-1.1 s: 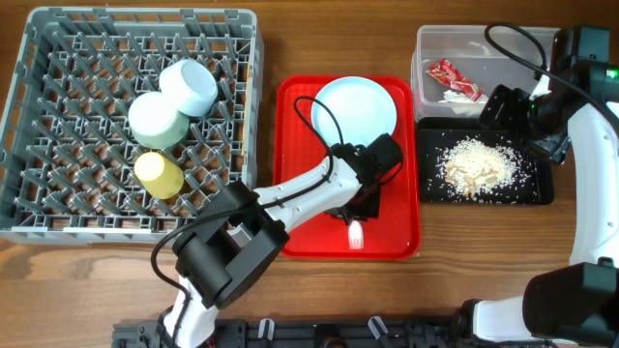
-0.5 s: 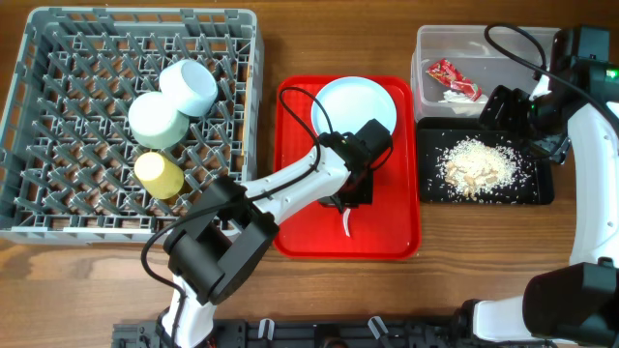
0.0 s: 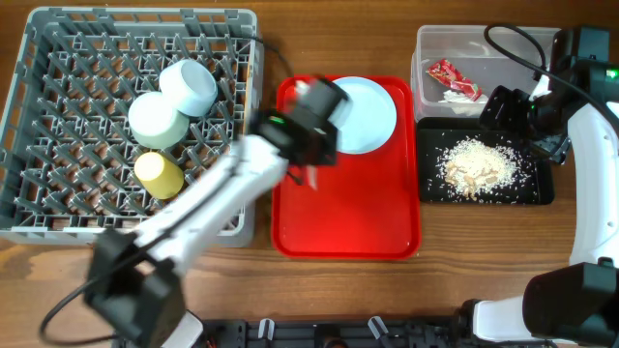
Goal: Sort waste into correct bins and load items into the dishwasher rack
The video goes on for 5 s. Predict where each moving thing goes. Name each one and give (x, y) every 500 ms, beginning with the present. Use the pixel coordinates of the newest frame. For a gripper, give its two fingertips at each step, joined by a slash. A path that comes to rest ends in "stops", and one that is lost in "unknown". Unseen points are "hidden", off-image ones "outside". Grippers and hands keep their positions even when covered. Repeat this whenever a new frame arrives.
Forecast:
white plastic fork: (311, 153) (285, 141) (259, 130) (232, 118) (232, 118) (232, 118) hidden (232, 118) stops
light blue plate: (354, 115) (354, 115) (354, 115) (354, 115) (334, 121) (324, 123) (307, 60) (252, 54) (243, 79) (244, 85) (244, 85)
robot's left gripper: (320, 149)/(320, 149) (228, 102)/(228, 102) (227, 105)/(251, 106) (354, 125)/(378, 147) (356, 158)/(359, 161) (358, 156)/(358, 156) (334, 89)/(334, 89) (241, 42)/(241, 42) (227, 59)/(251, 49) (175, 104)/(212, 83) (153, 163)/(197, 139)
robot's right gripper: (482, 124)/(530, 149) (482, 123)/(530, 149) (482, 123)/(530, 149) (482, 123)/(530, 149) (482, 123)/(530, 148) (482, 123)/(530, 148) (482, 124)/(530, 149) (482, 124)/(530, 149) (482, 122)/(531, 147) (403, 77)/(448, 80) (410, 112)/(456, 120)

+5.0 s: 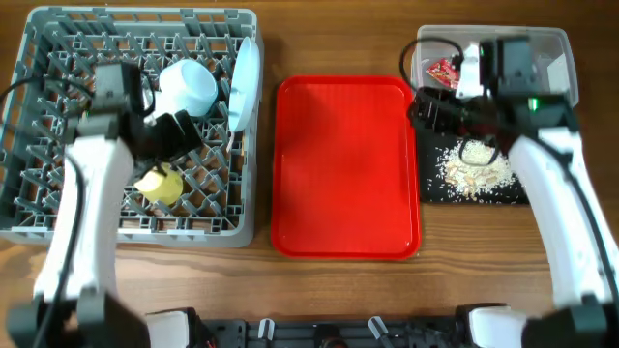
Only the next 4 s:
robot's left gripper: (153, 163)/(197, 139) (147, 186)/(197, 174) (153, 203)/(202, 190) (154, 204)/(202, 190) (154, 204)/(202, 191) (154, 204)/(202, 191) (161, 201)/(210, 196) (162, 184)/(211, 184) (162, 184)/(211, 184)
robot's right gripper: (410, 112)/(456, 120) (442, 161)/(494, 169) (435, 162)/(485, 171) (438, 175)/(492, 167) (428, 182)/(482, 173) stops

